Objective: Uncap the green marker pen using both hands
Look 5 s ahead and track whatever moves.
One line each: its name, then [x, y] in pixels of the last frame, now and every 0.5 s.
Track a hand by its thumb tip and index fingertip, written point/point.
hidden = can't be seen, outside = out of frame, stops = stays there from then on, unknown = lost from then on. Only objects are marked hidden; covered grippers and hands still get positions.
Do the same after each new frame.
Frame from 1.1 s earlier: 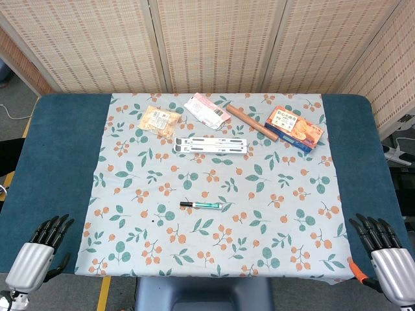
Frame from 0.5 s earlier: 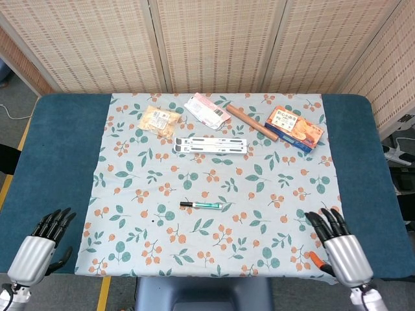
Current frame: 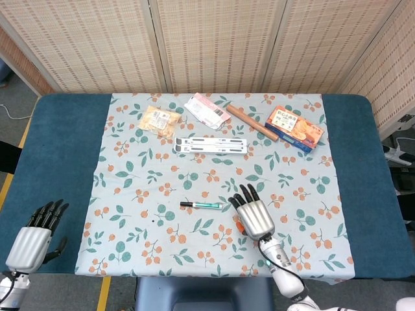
left robot hand: [65, 238]/[68, 203] [62, 235]/[64, 201] [61, 234]/[62, 201] [60, 234]/[61, 200] [60, 233]/[60, 200] [63, 233]/[64, 200] [87, 231]/[91, 201] [142, 220]/[148, 201] [169, 216]/[174, 200] [176, 213]/[178, 204] [179, 213]/[181, 204]
right robot hand: [237, 222]/[230, 199] [222, 215]/[213, 195] [212, 212]/[203, 193] [211, 211]/[203, 195] [210, 211]/[203, 197] [209, 209]/[202, 195] [211, 209]/[204, 194] [213, 210]/[206, 194] [211, 212]/[203, 195] stops

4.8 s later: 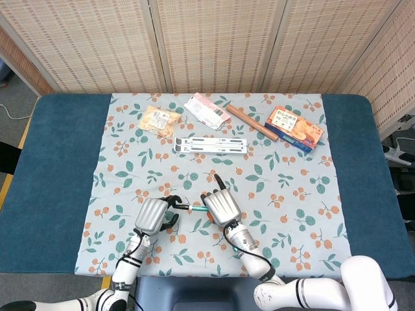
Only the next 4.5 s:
green marker pen: [202, 209] [203, 211] [204, 214] [204, 213] [206, 213] [212, 214] [221, 219] [223, 209] [221, 196] [220, 194]
black marker cap: [182, 207] [184, 211] [185, 211] [184, 208] [183, 208] [175, 207] stops
left robot hand: [177, 214]/[181, 202] [181, 212]/[181, 206] [183, 212]/[183, 207] [181, 210]/[181, 204] [180, 210]/[181, 204] [172, 210]/[173, 204] [166, 211]/[170, 194] [161, 214]/[166, 186] [125, 227]/[127, 193] [76, 243]/[75, 207]
right robot hand: [209, 214]/[202, 197] [209, 216]/[202, 198] [209, 218]/[201, 201] [209, 217]/[201, 201] [210, 216]/[203, 200] [216, 217]/[210, 202] [224, 217]/[219, 195] [237, 213]/[230, 187] [276, 220]/[268, 190] [319, 238]/[315, 198]

